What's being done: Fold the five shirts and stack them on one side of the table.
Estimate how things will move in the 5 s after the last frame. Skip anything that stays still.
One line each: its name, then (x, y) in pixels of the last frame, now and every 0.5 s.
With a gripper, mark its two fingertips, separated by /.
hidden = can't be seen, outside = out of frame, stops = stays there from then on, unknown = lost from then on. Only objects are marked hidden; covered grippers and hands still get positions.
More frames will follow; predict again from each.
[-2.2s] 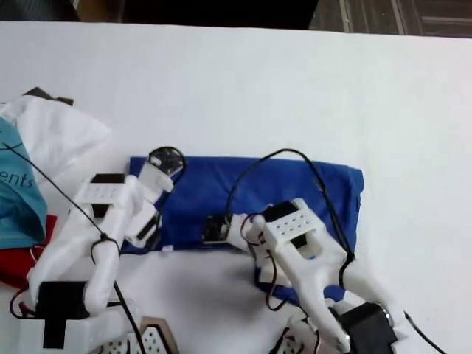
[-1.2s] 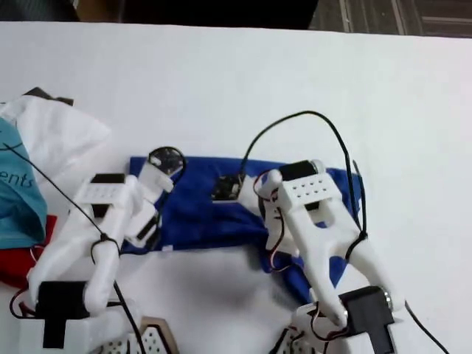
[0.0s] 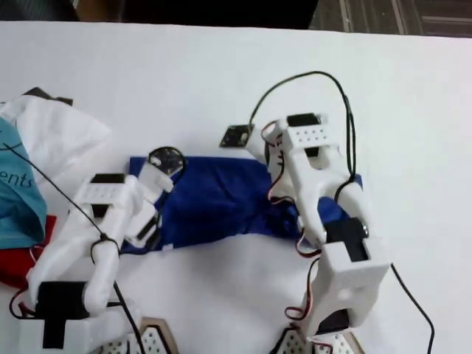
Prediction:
right gripper: (284, 209)/(288, 201) (315, 184)/(326, 167) (299, 229)/(305, 209) (295, 248)/(299, 233) (300, 231)/(303, 221) (305, 204)/(308, 197) (320, 202)/(324, 196) (332, 202)/(337, 196) (334, 203)/(339, 197) stops

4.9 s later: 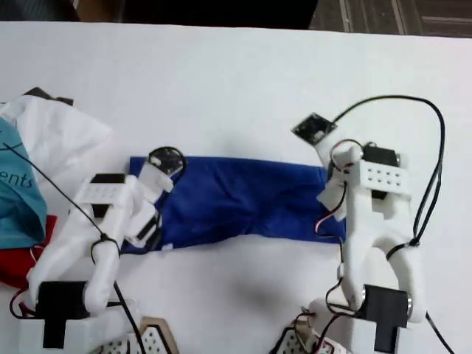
blue shirt: (240, 204) (240, 204) (240, 204) (240, 204) (240, 204) (240, 204) (240, 204) (240, 204) (240, 204) (236, 203) (228, 201)
left gripper: (151, 243)/(140, 233) (151, 243)/(140, 233) (151, 243)/(140, 233) (151, 243)/(140, 233) (151, 243)/(140, 233) (149, 209)/(138, 202) (145, 194)/(130, 187) (141, 179)/(122, 171) (150, 197)/(125, 190) (144, 194)/(127, 190) (152, 181)/(146, 178)
right gripper: (337, 206)/(344, 198) (326, 201)/(333, 193) (316, 196)/(323, 188) (301, 197)/(309, 188) (287, 197)/(294, 188) (327, 214)/(334, 206) (337, 209)/(345, 202) (347, 204)/(355, 197) (357, 218)/(366, 211) (364, 221)/(372, 215) (372, 226)/(382, 220)

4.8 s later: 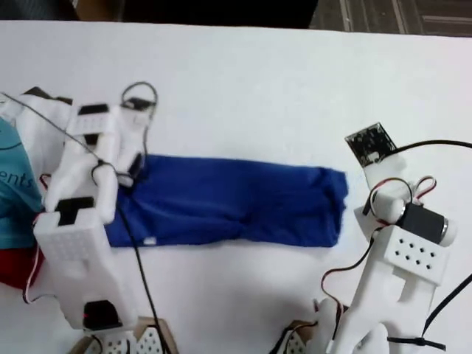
blue shirt: (226, 201) (232, 200) (268, 201) (277, 202) (279, 203) stops
left gripper: (130, 190)/(124, 188) (185, 167)/(178, 164) (289, 182)/(285, 176) (323, 194)/(319, 188) (323, 180)/(315, 170) (315, 159)/(300, 144) (277, 134)/(258, 118) (140, 109)/(119, 104) (86, 149)/(67, 148) (90, 179)/(74, 178) (94, 209)/(81, 209)
right gripper: (364, 221)/(372, 215) (386, 233)/(395, 229) (404, 269)/(414, 269) (396, 277)/(406, 278) (397, 280)/(406, 281) (400, 282)/(409, 284) (397, 274)/(406, 275) (359, 222)/(371, 218) (302, 170)/(318, 161) (285, 186)/(297, 178) (268, 201)/(276, 196)

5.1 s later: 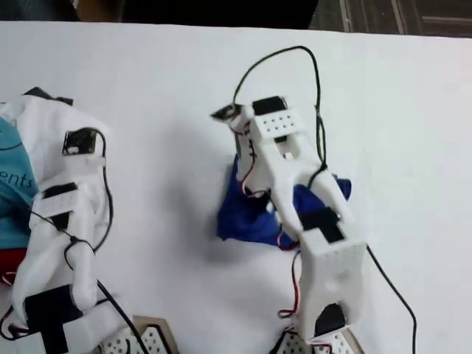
blue shirt: (281, 204) (282, 206) (283, 207) (283, 209) (283, 212) (283, 214) (283, 216) (283, 217) (284, 216) stops
right gripper: (265, 204)/(271, 200) (279, 228)/(286, 223) (307, 215)/(318, 206) (308, 216)/(318, 207) (302, 222)/(310, 215) (295, 229)/(301, 223) (301, 243)/(308, 236) (323, 221)/(336, 215) (335, 204)/(349, 200) (338, 198)/(349, 195) (341, 192)/(349, 190)

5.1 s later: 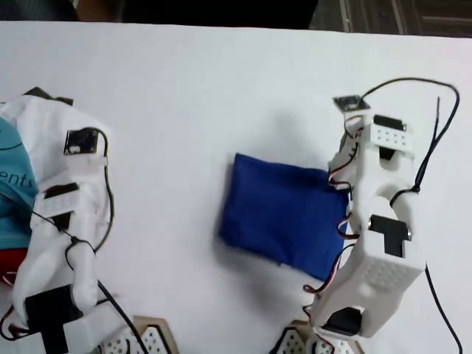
blue shirt: (287, 213) (291, 199) (288, 201) (288, 201) (288, 201) stops
right gripper: (341, 191)/(349, 190) (346, 165)/(354, 163) (335, 166)/(345, 163) (339, 156)/(354, 151) (328, 165)/(342, 162) (326, 179)/(338, 176) (326, 191)/(337, 187) (327, 203)/(336, 198) (288, 216)/(296, 209) (253, 234)/(260, 226) (291, 206)/(304, 199)

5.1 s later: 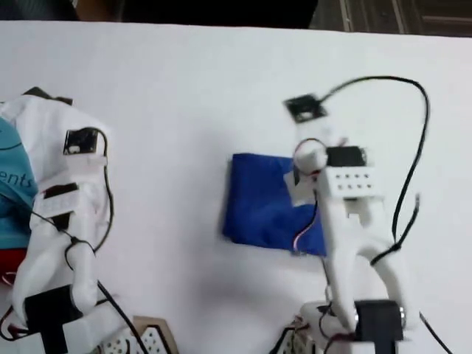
blue shirt: (288, 205) (288, 205) (288, 205) (288, 205) (288, 204) (340, 177) (379, 162) (385, 158) (389, 160) (393, 162) (396, 163)
right gripper: (302, 198)/(316, 192) (313, 203)/(338, 200) (313, 206)/(340, 205) (313, 206)/(339, 204) (324, 203)/(333, 202) (371, 175)/(378, 176) (410, 160)/(417, 161) (416, 156)/(423, 158) (418, 154)/(429, 155) (420, 151)/(437, 152) (421, 150)/(441, 150)

